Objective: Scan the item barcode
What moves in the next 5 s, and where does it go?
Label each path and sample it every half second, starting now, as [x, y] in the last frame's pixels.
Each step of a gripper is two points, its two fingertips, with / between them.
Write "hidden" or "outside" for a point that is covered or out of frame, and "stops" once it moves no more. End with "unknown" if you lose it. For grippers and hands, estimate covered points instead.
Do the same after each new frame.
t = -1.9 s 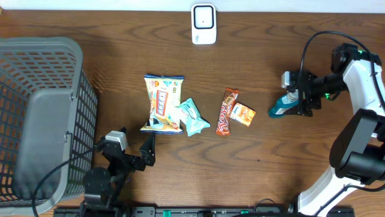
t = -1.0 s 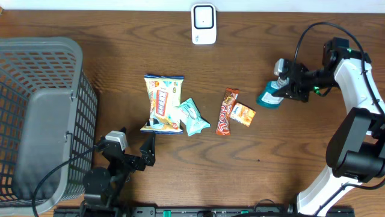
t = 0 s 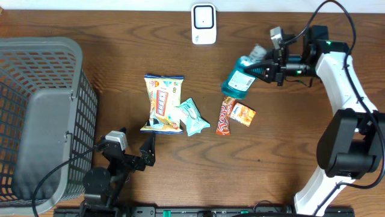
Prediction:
teal mouthwash bottle: [242, 75] [218, 86] [172, 91] [163, 92] [163, 92] [165, 93] [177, 98] stops
yellow snack bag: [163, 104] [163, 104] [156, 105] [155, 105] [155, 105] [156, 105] [160, 106] stops
light teal wipes packet: [192, 117] [192, 117] [192, 116] [192, 116] [192, 116] [192, 116] [196, 130] stops
right gripper: [244, 70]/[250, 63] [215, 81]/[220, 73] [205, 85]/[209, 77] [192, 86]/[194, 81] [173, 85]/[168, 79] [178, 92]/[170, 86] [201, 94]/[192, 86] [182, 89]/[172, 83] [162, 101]/[152, 97] [161, 103]/[151, 96] [166, 105]/[155, 97]

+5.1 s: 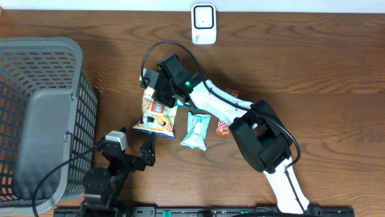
teal mouthwash bottle: [179, 96] [186, 102] [187, 102] [189, 106] [189, 108] [195, 105] [199, 103] [200, 106] [202, 107] [203, 102] [203, 102]
light teal wipes packet: [196, 131] [194, 152] stops
right gripper: [167, 106]/[156, 98] [169, 94]/[160, 88] [171, 101]/[161, 95] [172, 112]/[162, 105] [169, 110]/[172, 100] [173, 102]/[180, 93] [176, 99]/[184, 90] [179, 101]/[187, 91] [182, 101]/[189, 92] [174, 78]/[185, 70] [180, 94]/[190, 85]

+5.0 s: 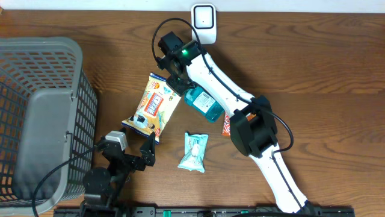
teal mouthwash bottle: [203, 102] [205, 103] [199, 91] [191, 72] [188, 58] [184, 54] [177, 54] [177, 54] [177, 60] [176, 68] [176, 77]
right gripper: [180, 94]/[190, 85] [187, 95]/[196, 87] [186, 82]/[197, 76] [180, 64]/[194, 60] [179, 54]/[193, 52] [178, 52]/[192, 51] [176, 54]/[189, 52] [169, 44]/[182, 41] [170, 49]/[182, 46] [175, 65]/[186, 60] [180, 81]/[190, 75]

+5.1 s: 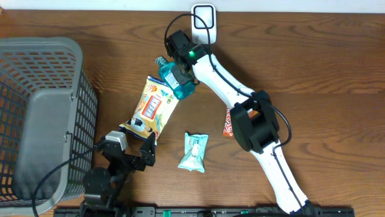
teal mouthwash bottle: [176, 79] [174, 81] [175, 83] [191, 97] [201, 105] [201, 105] [201, 105] [201, 105] [203, 106] stops
right gripper: [181, 84]/[191, 78] [164, 77]/[176, 70] [162, 76]/[173, 70] [177, 85]/[188, 79] [184, 91]/[196, 84] [185, 94]/[197, 87] [185, 99]/[198, 91] [187, 100]/[201, 92] [191, 100]/[204, 92] [189, 102]/[200, 94] [188, 104]/[197, 97]

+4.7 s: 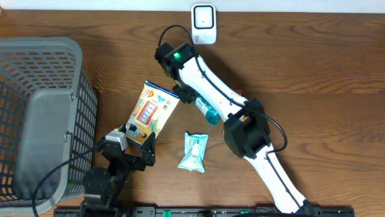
teal mouthwash bottle: [205, 106] [205, 108] [205, 109] [205, 111] [208, 113] [210, 115] [215, 126] [208, 113] [202, 102] hidden [212, 30]
right gripper: [187, 103]/[197, 96] [189, 105]/[198, 98] [191, 106]/[199, 99] [192, 107]/[201, 101] [192, 108]/[206, 101] [192, 109]/[210, 101] [196, 121]/[219, 113] [195, 114]/[213, 106] [193, 101]/[207, 93] [193, 64]/[206, 56] [197, 32]/[209, 23]

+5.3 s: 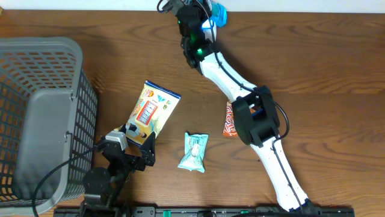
teal mouthwash bottle: [214, 13] [216, 12] hidden hidden hidden hidden hidden [383, 115] stops
right gripper: [199, 17]/[208, 7] [200, 16]/[211, 6] outside outside outside outside outside [332, 55]/[340, 59] [311, 75]/[319, 79] [284, 100]/[292, 105] [268, 115]/[276, 120]

